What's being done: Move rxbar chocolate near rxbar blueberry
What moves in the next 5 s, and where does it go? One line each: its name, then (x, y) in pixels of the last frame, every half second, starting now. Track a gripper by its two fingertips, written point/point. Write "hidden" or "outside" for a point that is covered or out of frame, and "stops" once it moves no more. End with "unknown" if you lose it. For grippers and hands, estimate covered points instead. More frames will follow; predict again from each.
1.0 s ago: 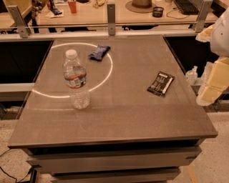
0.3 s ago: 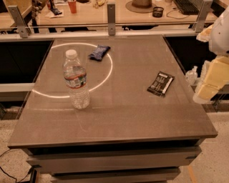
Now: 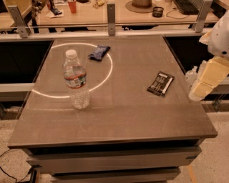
robot gripper: (193, 98)/(196, 84) (188, 93)/(191, 81) (185, 89)/(188, 77) (179, 87)/(183, 76) (173, 90)/(177, 79) (168, 96)/(173, 85) (165, 101)/(170, 88) (161, 98)/(165, 86) (156, 94)/(161, 82) (153, 95)/(158, 83) (150, 96)/(156, 84)

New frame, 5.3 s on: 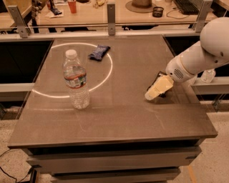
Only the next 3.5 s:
black chocolate rxbar: (160, 84) (161, 85) (160, 85) (158, 81) (150, 75) (140, 67) (127, 58) (115, 52)
robot gripper: (148, 97)/(154, 85) (149, 94)/(154, 83) (149, 90)/(153, 83) (147, 85)/(150, 81) (140, 78)/(142, 74) (130, 70)/(133, 66) (117, 60)/(119, 57) (106, 53)/(108, 50)

